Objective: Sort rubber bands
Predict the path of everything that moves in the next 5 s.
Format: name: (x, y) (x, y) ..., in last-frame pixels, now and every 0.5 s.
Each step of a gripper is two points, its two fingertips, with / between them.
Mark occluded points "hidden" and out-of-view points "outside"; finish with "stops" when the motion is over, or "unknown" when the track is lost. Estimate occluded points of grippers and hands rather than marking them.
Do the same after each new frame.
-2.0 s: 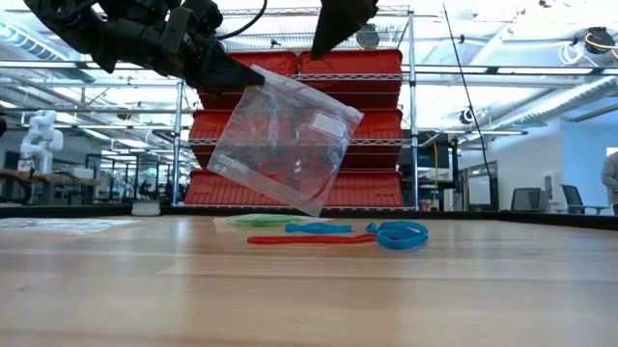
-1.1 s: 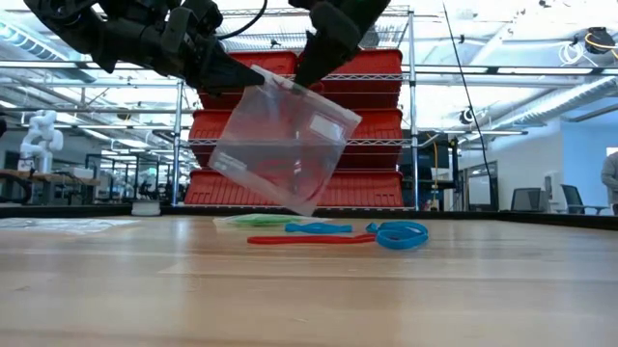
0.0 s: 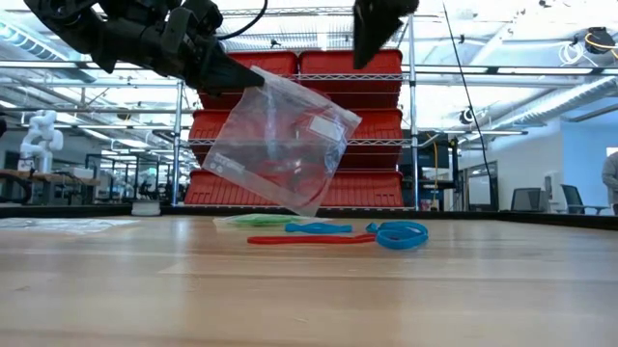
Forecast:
red rubber band: (307, 116) (307, 120) (305, 114) (306, 114) (307, 114) (307, 117) (306, 121) (306, 126) (304, 136) stops
robot's right gripper: (357, 69)/(356, 68) (341, 111)/(341, 111) (314, 95)/(314, 95) (306, 75)/(306, 75) (311, 86)/(311, 86) (307, 90)/(307, 90) (299, 87)/(299, 87) (301, 110)/(301, 110) (338, 51)/(338, 56) (370, 130)/(370, 132) (349, 119)/(352, 124)

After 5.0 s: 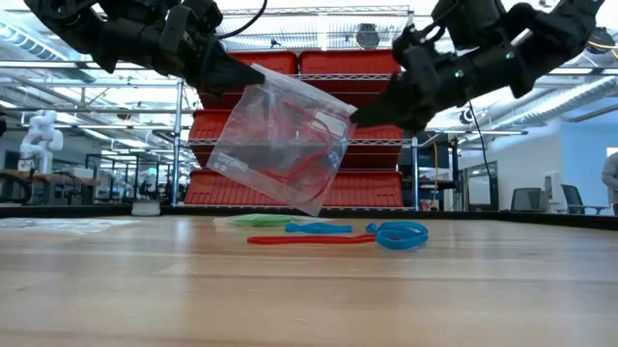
clear zip bag with white label: (284, 140) (298, 129) (306, 125) (302, 129) (300, 129) stops
red rubber band: (312, 239) (312, 239) (312, 239) (312, 239) (312, 239) (312, 239) (311, 238) (293, 125) (313, 37) (330, 67) (339, 77)
red rubber band: (307, 138) (322, 137) (326, 143) (317, 154) (314, 158) (314, 158) (314, 158) (311, 161) stops
red rubber band: (295, 178) (314, 165) (320, 161) (310, 167) (309, 167) stops
robot's left gripper: (262, 80)/(262, 80) (265, 70)/(265, 70) (274, 90)/(273, 90) (273, 74)/(273, 74) stops
robot's right gripper: (349, 119)/(352, 124) (332, 77)/(332, 77) (333, 103)/(333, 103) (365, 104)/(365, 109) (369, 161)/(360, 166) (332, 238)/(328, 231) (330, 243)/(329, 243) (292, 116)/(292, 116) (325, 24)/(325, 24) (340, 46)/(340, 46) (342, 50)/(342, 50)

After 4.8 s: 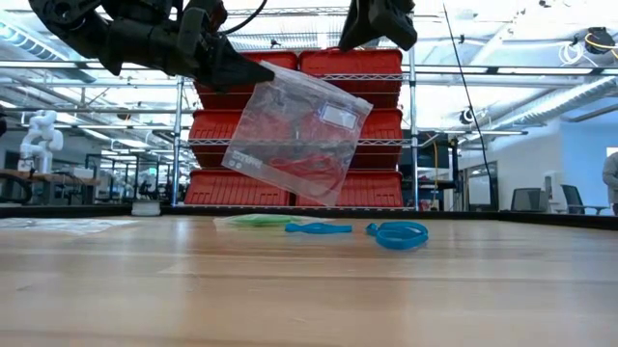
red rubber band: (338, 73) (341, 84) (334, 112) (337, 118) (339, 125) (341, 130) (340, 132) (339, 134) (338, 136) (334, 143) (328, 152)
red rubber band: (310, 163) (310, 163) (305, 164) (305, 166) (304, 169) (304, 171) stops
robot's right gripper: (342, 48)/(342, 48) (342, 52)/(342, 52) (326, 87)/(326, 87) (302, 97)/(302, 97) (301, 86)/(302, 83) (344, 30)/(343, 33) (375, 100)/(375, 103) (355, 101)/(356, 109) (361, 106)/(363, 110) (363, 128)/(364, 127) (371, 127)/(372, 127)

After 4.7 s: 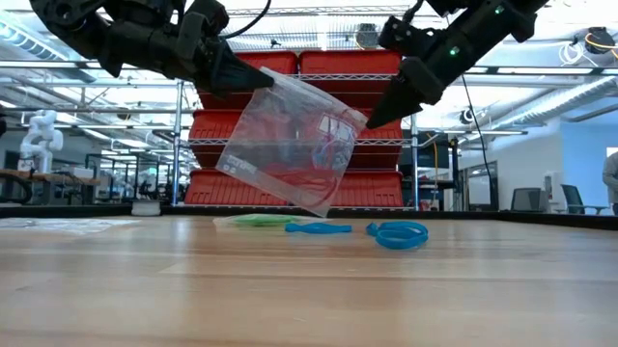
clear zip bag with white label: (292, 142) (293, 142) (294, 142) (293, 142) (292, 143) (287, 150) (287, 161) (296, 156) (305, 151) (311, 172) (321, 196)
red rubber band: (332, 147) (326, 155) (320, 164) (309, 172) (307, 175) (303, 181) (300, 193) (306, 187) (313, 180) (305, 195) (306, 207)
red rubber band: (301, 174) (303, 175) (304, 177) (300, 177) (301, 178) (297, 185) (297, 194) (304, 188) (311, 182) (303, 197) (304, 208)
red rubber band: (299, 180) (301, 181) (303, 182) (298, 182) (299, 183) (295, 189) (296, 197) (303, 192) (310, 186) (302, 200) (303, 210)
zip bag of green rubber bands: (269, 221) (269, 221) (269, 221) (269, 221) (269, 221) (266, 221) (255, 220) stops
robot's left gripper: (272, 84)/(272, 83) (271, 84)/(271, 84) (272, 83)/(272, 83) (272, 84)/(272, 84) (271, 84)/(271, 84) (267, 101)/(267, 101) (290, 128)/(290, 128) (335, 163)/(335, 164) (311, 109)/(311, 109) (313, 122)/(313, 122) (341, 169)/(343, 173)
robot's right gripper: (367, 126)/(367, 126) (367, 115)/(368, 114) (337, 79)/(338, 79) (303, 87)/(304, 87) (331, 58)/(334, 60) (419, 148)/(420, 145) (430, 131)/(431, 131) (427, 136)/(428, 136) (423, 133)/(425, 133) (422, 132)/(424, 132) (417, 142)/(420, 145)

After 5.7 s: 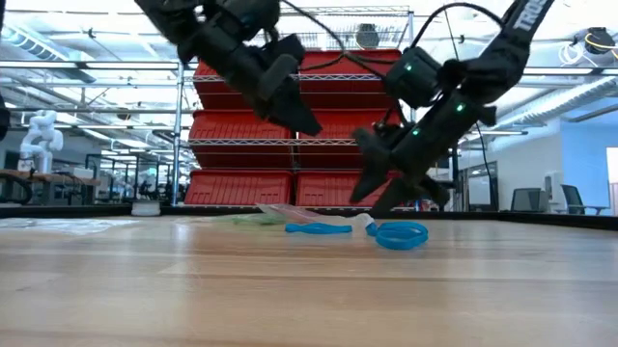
clear zip bag with white label: (314, 217) (298, 216) (339, 199) (350, 181) (345, 167) (335, 159) stops
red rubber band: (300, 215) (285, 216) (321, 211) (326, 197) (317, 184) (307, 178) (305, 177) (305, 177) (313, 176) (321, 187) (323, 190)
red rubber band: (298, 216) (283, 216) (322, 212) (329, 201) (322, 190) (311, 184) (308, 183) (309, 183) (317, 181) (320, 191) (321, 194)
red rubber band: (298, 217) (283, 217) (325, 213) (335, 204) (329, 195) (318, 189) (315, 189) (315, 188) (323, 185) (327, 195) (328, 198)
robot's left gripper: (312, 133)/(317, 130) (302, 121)/(308, 115) (287, 116)/(292, 110) (295, 113)/(295, 108) (298, 107)/(300, 100) (304, 96)/(305, 86) (310, 115)/(313, 109) (312, 111)/(315, 105) (314, 106)/(314, 106) (316, 103)/(316, 103) (316, 101)/(316, 101)
robot's right gripper: (351, 202)/(370, 213) (329, 215)/(337, 218) (362, 188)/(362, 187) (364, 133)/(364, 133) (361, 125)/(361, 125) (354, 117)/(354, 117) (351, 114)/(351, 114) (352, 114)/(352, 114) (352, 104)/(352, 104) (329, 63)/(333, 68) (315, 77)/(319, 81)

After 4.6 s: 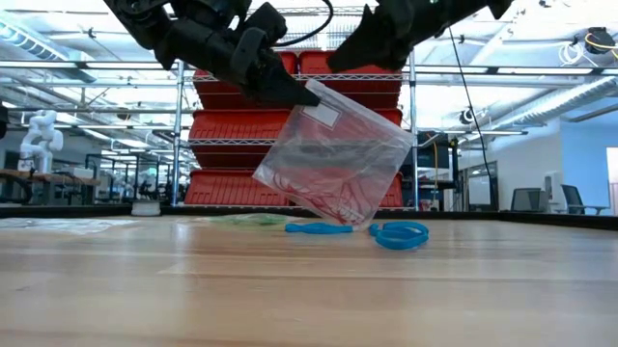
clear zip bag with white label: (334, 155) (336, 155) (337, 154) (339, 152) (339, 153) (336, 153) (322, 160) (309, 197) (307, 218) (329, 218) (349, 218)
red rubber band: (323, 190) (323, 190) (324, 189) (326, 185) (326, 185) (324, 185) (316, 190) (312, 209) (313, 219) (333, 219) (353, 219)
red rubber band: (321, 194) (322, 194) (322, 193) (324, 189) (324, 189) (323, 189) (316, 194) (314, 211) (315, 220) (335, 220) (355, 220)
red rubber band: (327, 198) (328, 198) (329, 197) (331, 194) (331, 194) (329, 194) (322, 198) (319, 212) (320, 220) (340, 220) (360, 220)
robot's left gripper: (316, 102)/(316, 102) (317, 101)/(317, 101) (318, 98)/(318, 98) (318, 97)/(318, 97) (318, 99)/(318, 99) (317, 100)/(317, 100) (312, 108)/(313, 108) (303, 144)/(306, 146) (272, 137)/(275, 140) (201, 158)/(201, 159) (144, 170)/(143, 170)
robot's right gripper: (326, 63)/(330, 69) (313, 78)/(317, 83) (318, 87)/(318, 88) (337, 94)/(337, 94) (375, 113)/(375, 113) (397, 132)/(397, 132) (402, 134)/(402, 134) (386, 125)/(392, 122) (351, 172)/(351, 172) (359, 221)/(359, 221) (407, 182)/(407, 182)

